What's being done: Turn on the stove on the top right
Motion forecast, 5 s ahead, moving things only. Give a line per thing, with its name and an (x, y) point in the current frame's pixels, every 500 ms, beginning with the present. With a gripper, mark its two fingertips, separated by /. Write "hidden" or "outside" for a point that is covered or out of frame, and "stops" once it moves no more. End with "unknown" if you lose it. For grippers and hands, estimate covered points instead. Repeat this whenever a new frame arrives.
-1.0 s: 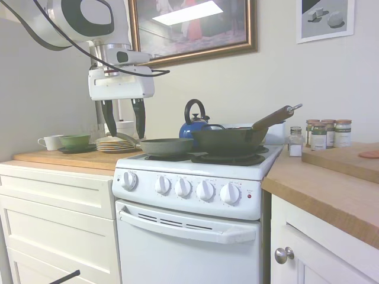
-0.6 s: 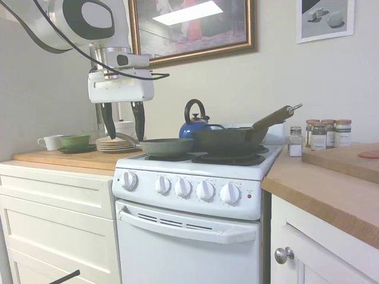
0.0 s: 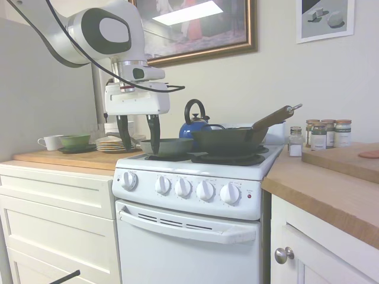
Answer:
gripper: (153, 150)/(131, 147) (173, 160)/(151, 156) (183, 167)/(161, 163) (184, 166)/(170, 164) (185, 167)/(181, 167) (192, 172)/(192, 172) (201, 181)/(201, 181) (208, 182)/(208, 182) (206, 181)/(206, 181) (197, 183)/(197, 183) (196, 193)/(196, 193)

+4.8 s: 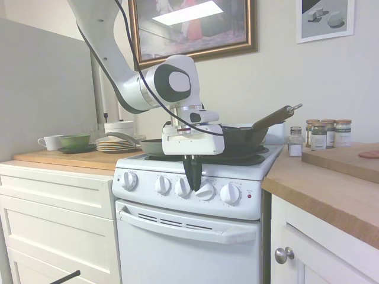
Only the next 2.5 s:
gripper: (196, 187)/(196, 187) (197, 195)/(197, 195) (199, 197)/(199, 197) (190, 186)/(190, 186) (170, 176)/(170, 176) (164, 173)/(163, 173)

